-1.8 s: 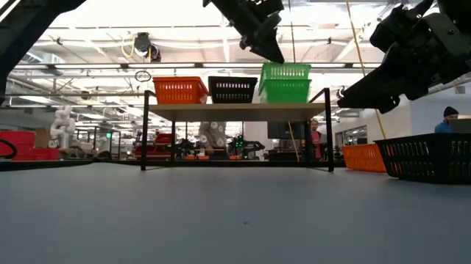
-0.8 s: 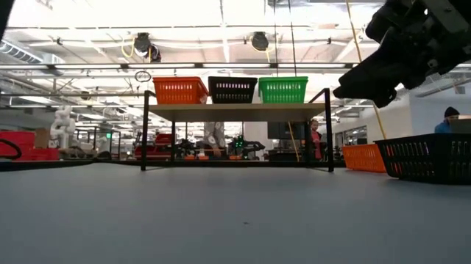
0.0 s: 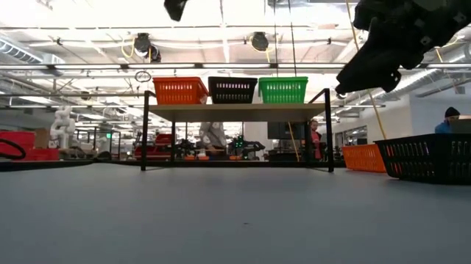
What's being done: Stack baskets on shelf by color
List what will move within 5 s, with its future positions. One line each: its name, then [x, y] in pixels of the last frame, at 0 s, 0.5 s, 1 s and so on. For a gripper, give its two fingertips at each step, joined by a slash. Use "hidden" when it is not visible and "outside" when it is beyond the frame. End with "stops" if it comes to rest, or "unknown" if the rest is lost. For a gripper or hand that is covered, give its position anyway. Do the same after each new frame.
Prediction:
robot's left gripper: outside [208, 59]/[208, 59] [212, 73]/[212, 73] [257, 51]/[257, 48] [266, 48]/[267, 45] [281, 41]/[283, 37] [337, 66]/[341, 63] [353, 39]/[367, 25] [360, 22]/[373, 7] [365, 27]/[379, 13] [419, 49]/[439, 36]
robot's right gripper: [341, 76]/[340, 87] [372, 94]/[376, 99] [413, 113]/[415, 112] [405, 111]/[406, 111] [384, 101]/[384, 103] [383, 100]/[383, 102] [387, 100]/[386, 103] [387, 100]/[386, 102] [388, 101]/[385, 102] [394, 104]/[389, 105] [407, 125]/[400, 123]

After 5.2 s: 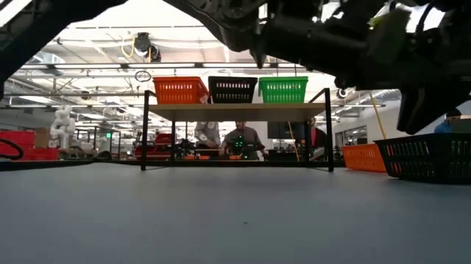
robot's left gripper: [430, 64]/[449, 58] [403, 118]/[400, 130] [403, 120]/[396, 134] [409, 103]/[410, 116] [380, 83]/[390, 92] [380, 45]/[394, 43] [388, 50]/[402, 48] [391, 14]/[409, 12] [390, 27]/[410, 23] [395, 27]/[416, 21] [395, 28]/[416, 22]
robot's right gripper: [410, 128]/[403, 126] [410, 116]/[403, 115] [420, 103]/[412, 104] [421, 101]/[413, 103] [435, 113]/[430, 113] [430, 108]/[429, 108] [410, 102]/[411, 101] [418, 125]/[418, 124] [397, 119]/[401, 117] [391, 112]/[398, 109] [371, 116]/[378, 115]

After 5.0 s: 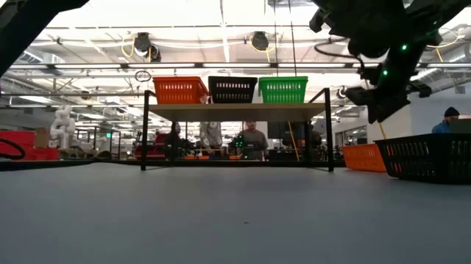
orange plastic basket: [375, 158] [375, 158] [375, 158] [378, 137] [370, 93] [357, 36] [375, 30] [390, 48] [387, 77] [387, 78] [391, 77]
robot's left gripper: [395, 28]/[416, 22] [394, 33]/[414, 29] [389, 41]/[408, 37] [388, 42]/[407, 38] [358, 49]/[372, 54] [354, 47]/[366, 53] outside outside [355, 3]/[339, 2] [324, 21]/[323, 21] [332, 20]/[307, 24]
robot's right gripper: [371, 116]/[378, 115] [382, 136]/[389, 135] [392, 152]/[398, 151] [386, 134]/[386, 134] [375, 93]/[375, 93] [341, 27]/[341, 27] [333, 37]/[333, 37] [331, 49]/[331, 49] [323, 75]/[323, 75] [329, 71]/[329, 71] [332, 68]/[332, 68]

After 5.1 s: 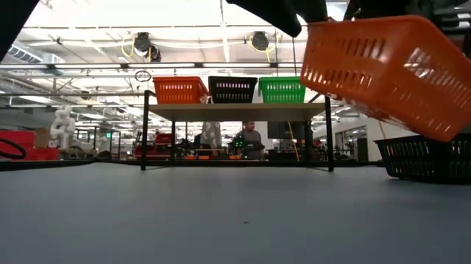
orange plastic basket: [392, 76] [390, 87] [388, 97] [377, 97] [360, 92] [321, 64] [214, 8] [187, 24] [183, 61] [180, 87] [178, 86]
robot's left gripper: [330, 22]/[307, 28] [332, 32]/[322, 35] [326, 24]/[305, 30] [337, 84]/[299, 105] [340, 88]/[337, 89] [279, 68]/[279, 68] outside [178, 31]/[178, 31] [181, 71]/[181, 71] [179, 79]/[177, 79] [184, 51]/[183, 52]
robot's right gripper: [334, 71]/[334, 71] [342, 77]/[342, 77] [329, 61]/[329, 61] [332, 80]/[332, 80] [329, 90]/[329, 90] [311, 37]/[306, 39] outside outside/[315, 10] [332, 6]/[326, 17] stops

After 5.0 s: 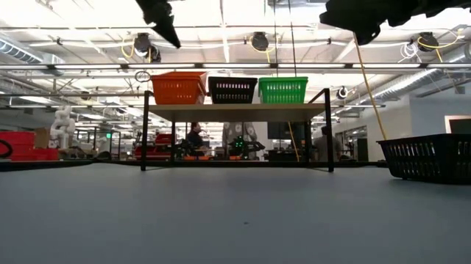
robot's left gripper: [185, 49]/[184, 50] [193, 64]/[192, 66] [193, 77]/[193, 80] [196, 70]/[197, 72] [214, 32]/[214, 28] [266, 6]/outside [366, 41]/[376, 34] [453, 44]/outside [436, 66]/[447, 70] [442, 87]/[454, 90] [405, 44]/[415, 44]
robot's right gripper: [332, 8]/[326, 19] [332, 18]/[326, 27] [330, 21]/[324, 29] [324, 28]/[319, 34] [344, 22]/[334, 33] [373, 11]/[356, 25] [354, 23]/[343, 33] [343, 45]/[337, 51] [351, 37]/[345, 43] [350, 70]/[348, 69] [390, 70]/[376, 77]

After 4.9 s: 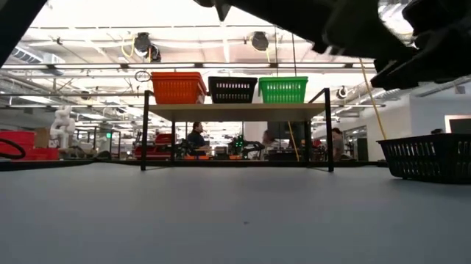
black plastic basket: [432, 158] [432, 158] [432, 158] [432, 158] [432, 158] [432, 158] [429, 149] [399, 81] [329, 32] [269, 5] [248, 12]
robot's left gripper: [416, 38]/[426, 37] [373, 47]/[382, 46] [387, 40]/[398, 34] [380, 50]/[389, 48] [411, 56]/[420, 54] [432, 106]/[433, 115] [417, 132]/[416, 142] [420, 61]/[420, 62] outside outside outside
robot's right gripper: [390, 73]/[376, 79] [407, 78]/[387, 84] outside outside outside outside outside outside outside outside outside

